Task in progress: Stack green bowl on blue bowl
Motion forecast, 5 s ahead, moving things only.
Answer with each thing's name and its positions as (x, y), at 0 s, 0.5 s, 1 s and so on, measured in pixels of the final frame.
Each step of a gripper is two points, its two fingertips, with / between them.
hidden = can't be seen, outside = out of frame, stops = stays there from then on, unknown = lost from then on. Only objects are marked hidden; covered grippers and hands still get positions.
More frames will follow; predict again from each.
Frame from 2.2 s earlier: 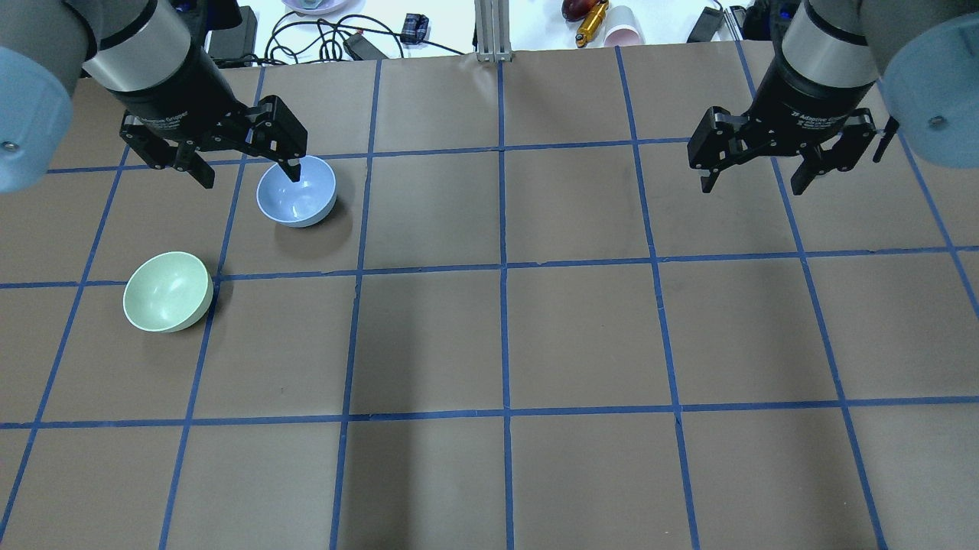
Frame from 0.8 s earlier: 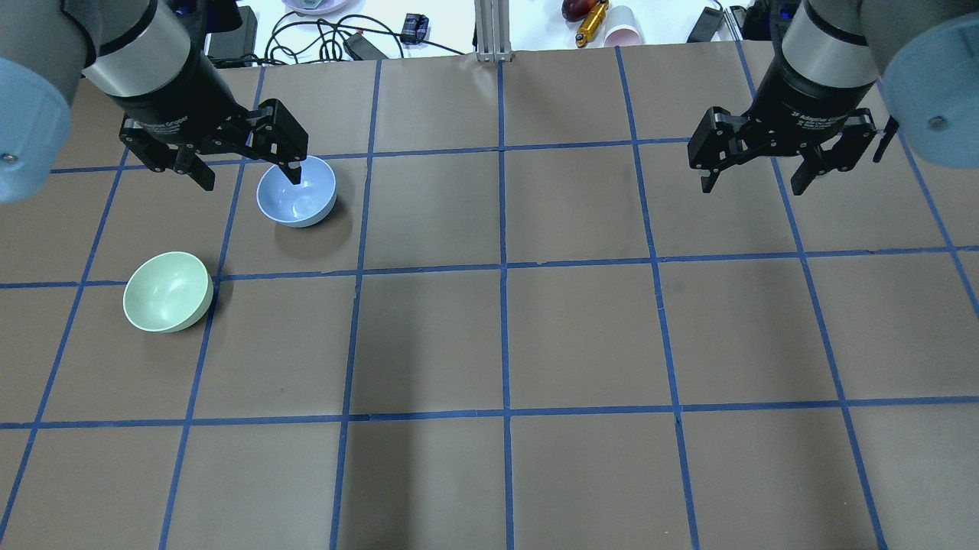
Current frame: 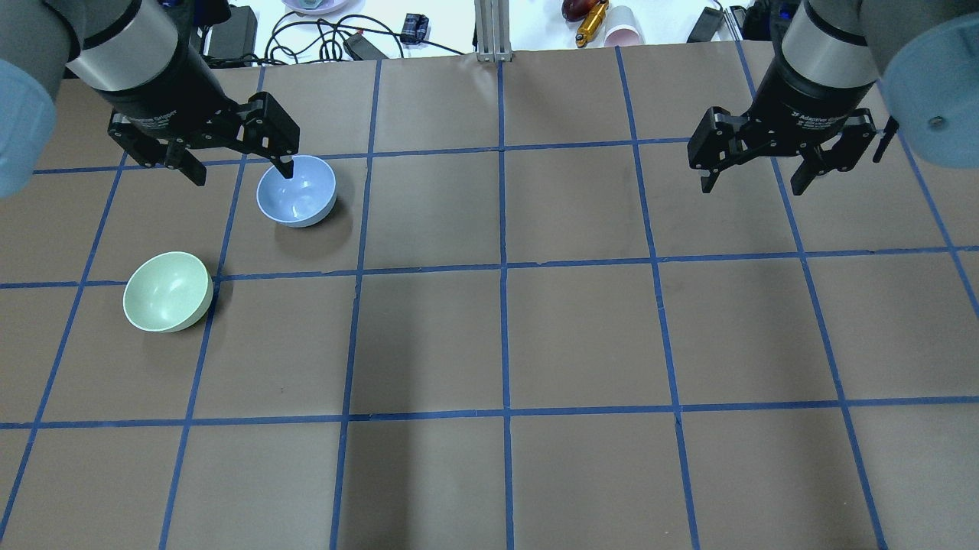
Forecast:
green bowl: (168, 292) (168, 292) (168, 292) (168, 292) (168, 292) (168, 292) (168, 292) (168, 292) (169, 290) (171, 286) (172, 250)
robot's left gripper: (207, 178)/(286, 171) (166, 171)/(245, 160) (75, 178)/(153, 167) (32, 213)/(100, 204) (72, 253)/(130, 245) (98, 278)/(149, 270) (128, 297)/(173, 288) (138, 303)/(176, 297) (141, 310)/(167, 306) (153, 303)/(157, 303) (136, 276)/(139, 276)

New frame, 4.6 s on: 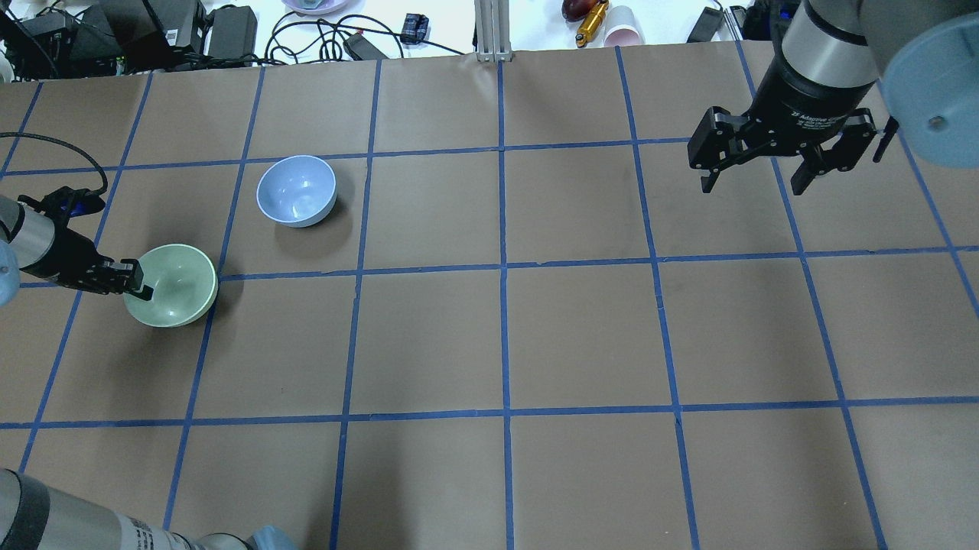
green bowl: (171, 286) (172, 239) (177, 195) (219, 178) (257, 163) (277, 164) (285, 175) (291, 182) stops
robot's left gripper: (149, 297)/(152, 297) (133, 265)/(136, 264) (159, 214)/(162, 212) (215, 194)/(218, 193) (247, 182)/(249, 181) (255, 189)/(258, 188) (257, 192)/(260, 190) (245, 197)/(271, 182) (219, 177)/(254, 162) (196, 152)/(253, 140) (225, 135)/(301, 127)

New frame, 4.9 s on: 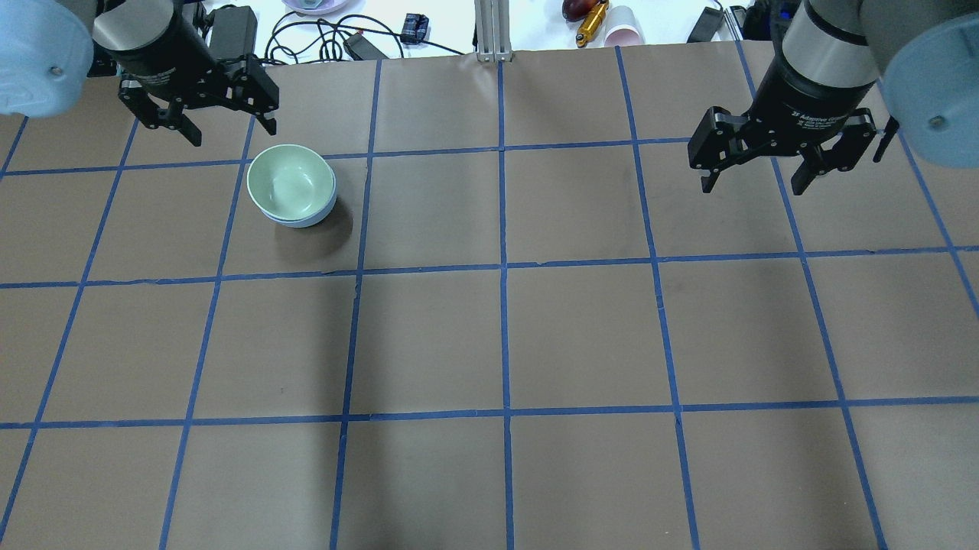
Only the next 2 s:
robot's left gripper: (221, 135)/(294, 126) (211, 151)/(292, 147) (199, 152)/(281, 151) stops

